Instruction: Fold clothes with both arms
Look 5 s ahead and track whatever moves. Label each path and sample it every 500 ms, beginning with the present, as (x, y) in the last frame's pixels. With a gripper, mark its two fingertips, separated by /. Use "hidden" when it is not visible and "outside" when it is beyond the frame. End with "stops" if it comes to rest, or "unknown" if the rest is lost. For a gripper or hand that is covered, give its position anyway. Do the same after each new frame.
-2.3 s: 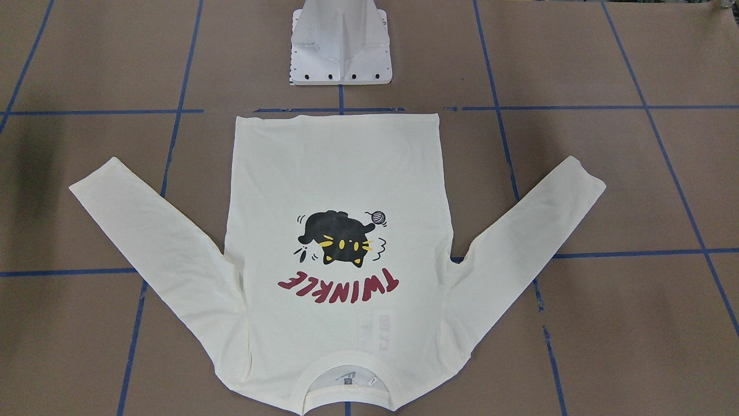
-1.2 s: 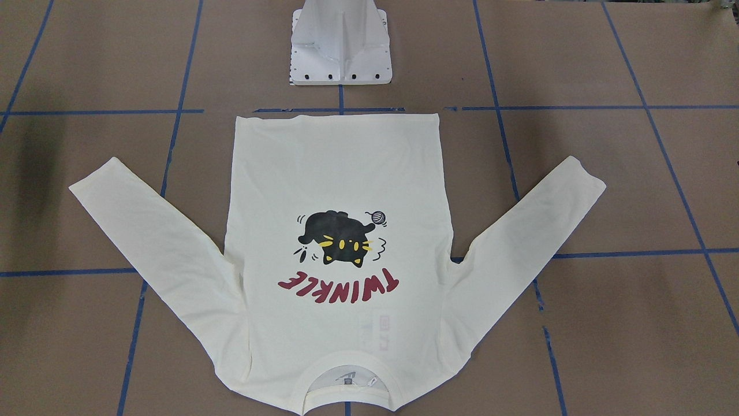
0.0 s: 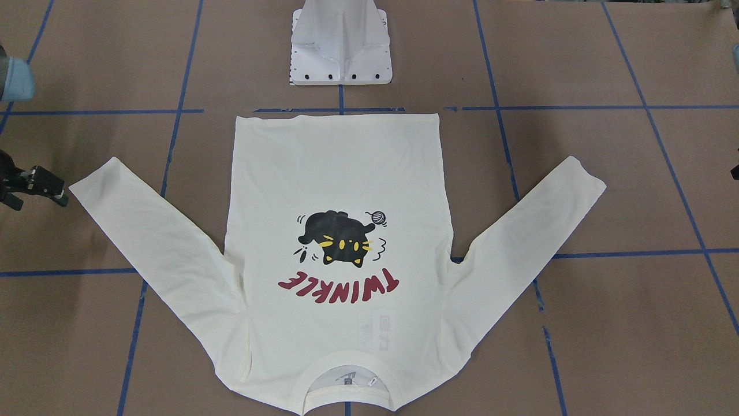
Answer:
cream long-sleeved shirt: (339, 262) (339, 262) (339, 262) (339, 262) (339, 262) (342, 263) (347, 264) (353, 264) (356, 264) stops
robot's left gripper: outside/(734, 177) outside/(730, 179) outside/(728, 180) outside/(728, 180) outside/(728, 180) outside/(727, 180) outside/(728, 180) outside/(728, 180) outside/(725, 179) outside/(715, 177) (668, 190)/(633, 183)
robot's right gripper: (62, 204)/(20, 208) (85, 188)/(50, 188) (93, 192)/(63, 192) (88, 191)/(62, 190) (79, 191)/(78, 191) (108, 191)/(108, 191) (208, 215)/(208, 215) (343, 246)/(343, 246) (445, 236)/(445, 235) (465, 230)/(448, 229) (448, 236)/(404, 232)

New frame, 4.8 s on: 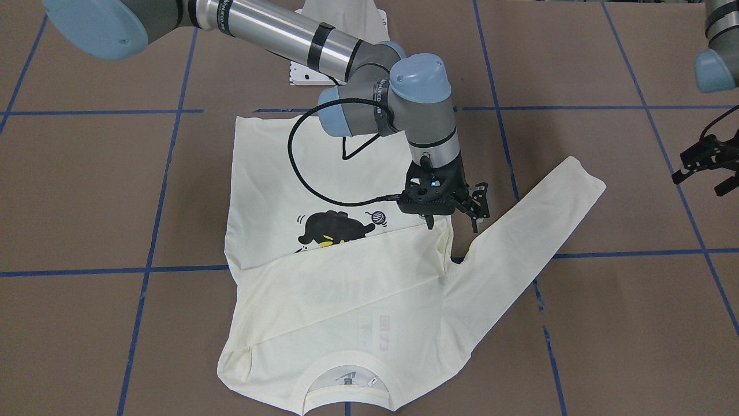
robot's left gripper: (715, 193)/(675, 181) (624, 185)/(592, 182) (611, 187)/(584, 189) (610, 188)/(586, 191) (603, 189)/(585, 191) (590, 189)/(580, 189) (580, 187)/(580, 187) (526, 207)/(525, 207) (421, 220)/(420, 220) (317, 242)/(316, 242) (272, 249)/(271, 250)
robot's right gripper: (473, 230)/(432, 228) (379, 247)/(339, 242) (288, 254)/(250, 249) (279, 251)/(241, 246) (279, 249)/(242, 244) (280, 248)/(243, 243) (279, 246)/(242, 242) (237, 237)/(201, 232) (207, 233)/(172, 229) (189, 228)/(156, 227) (183, 229)/(150, 228)

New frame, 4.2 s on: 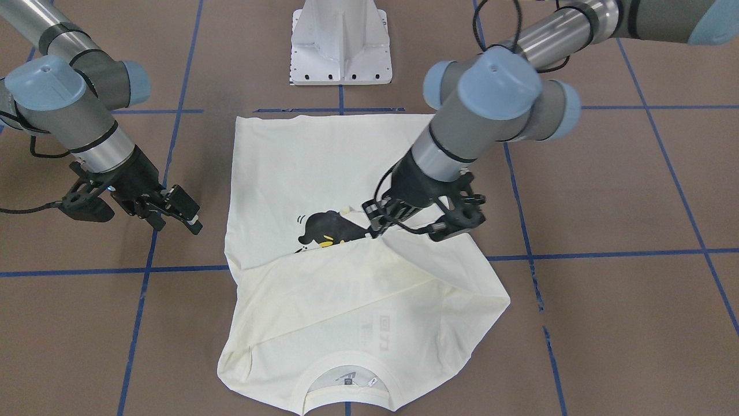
robot's left gripper: (373, 234)/(371, 234) (294, 243)/(293, 243) (265, 255)/(262, 255) (277, 252)/(249, 256) (364, 220)/(339, 221) (405, 207)/(382, 208) (415, 208)/(392, 209) stops
robot's right gripper: (198, 231)/(164, 228) (186, 228)/(154, 227) (181, 229)/(148, 229) (189, 229)/(156, 229) (246, 203)/(216, 201) (277, 141)/(246, 134) (266, 125)/(241, 115) (256, 123)/(231, 112) (252, 123)/(232, 114) (248, 122)/(239, 118) (245, 122)/(237, 118)

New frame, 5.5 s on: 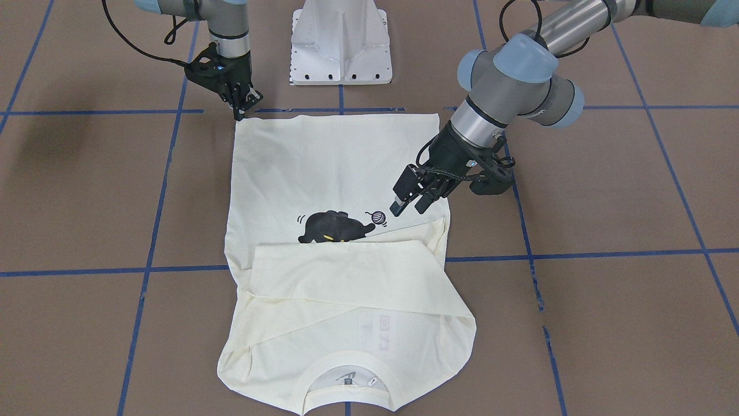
robot's left gripper: (416, 212)/(393, 214) (420, 198)/(397, 204) (435, 149)/(412, 157) (447, 126)/(429, 136) (448, 116)/(432, 126) (443, 114)/(431, 122) (439, 116)/(433, 119) (439, 114)/(430, 119) (438, 114)/(428, 120) (435, 117)/(430, 120) (430, 115)/(429, 115)
robot's right gripper: (240, 120)/(240, 120) (244, 113)/(244, 113) (245, 104)/(245, 104) stops

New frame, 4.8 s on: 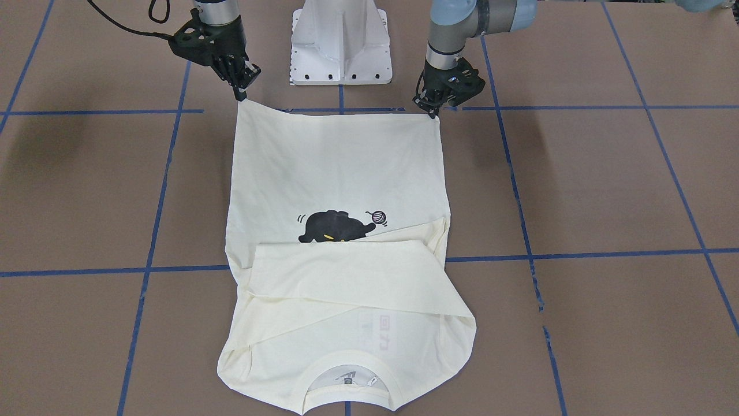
cream long-sleeved shirt: (343, 263) (340, 250) (338, 241) (338, 249) (337, 257) (337, 264) (337, 268) (337, 273) stops
robot's left gripper: (432, 118)/(432, 118) (423, 102)/(422, 102) (411, 71)/(410, 71) (412, 59)/(412, 59) (422, 104)/(422, 104) (433, 161)/(432, 161) (442, 230)/(441, 230) (456, 270)/(455, 271) (466, 283)/(466, 283) (467, 290)/(464, 291) (472, 289)/(463, 293)
robot's right gripper: (242, 100)/(242, 100) (241, 96)/(241, 96) (234, 72)/(234, 72) (222, 69)/(222, 69) (214, 129)/(214, 129) (190, 202)/(190, 202) (192, 270)/(192, 270) (197, 307)/(197, 307) (197, 314)/(196, 313) (200, 320)/(200, 320) (208, 321)/(204, 320)

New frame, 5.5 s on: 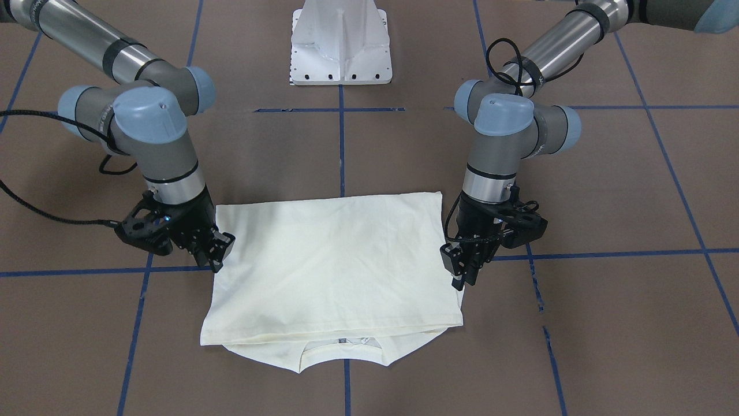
cream long-sleeved shirt: (335, 276) (335, 276) (335, 276) (335, 276) (335, 276) (335, 276) (335, 276) (315, 237) (293, 195) (271, 154) (272, 155)
robot's left gripper: (469, 285)/(457, 289) (468, 283)/(456, 288) (465, 282)/(454, 287) (460, 278)/(449, 283) (459, 278)/(447, 282) (459, 278)/(447, 282) (459, 278)/(447, 282) (453, 273)/(442, 277) (428, 242)/(414, 245) (397, 195)/(382, 199) (393, 160)/(376, 165)
robot's right gripper: (217, 271)/(205, 267) (219, 226)/(203, 215) (227, 220)/(212, 206) (235, 216)/(219, 200) (235, 216)/(219, 199) (231, 220)/(215, 204) (226, 215)/(224, 213) (232, 199)/(232, 199) (231, 109)/(230, 108) (234, 46)/(233, 45) (237, 78)/(215, 64)

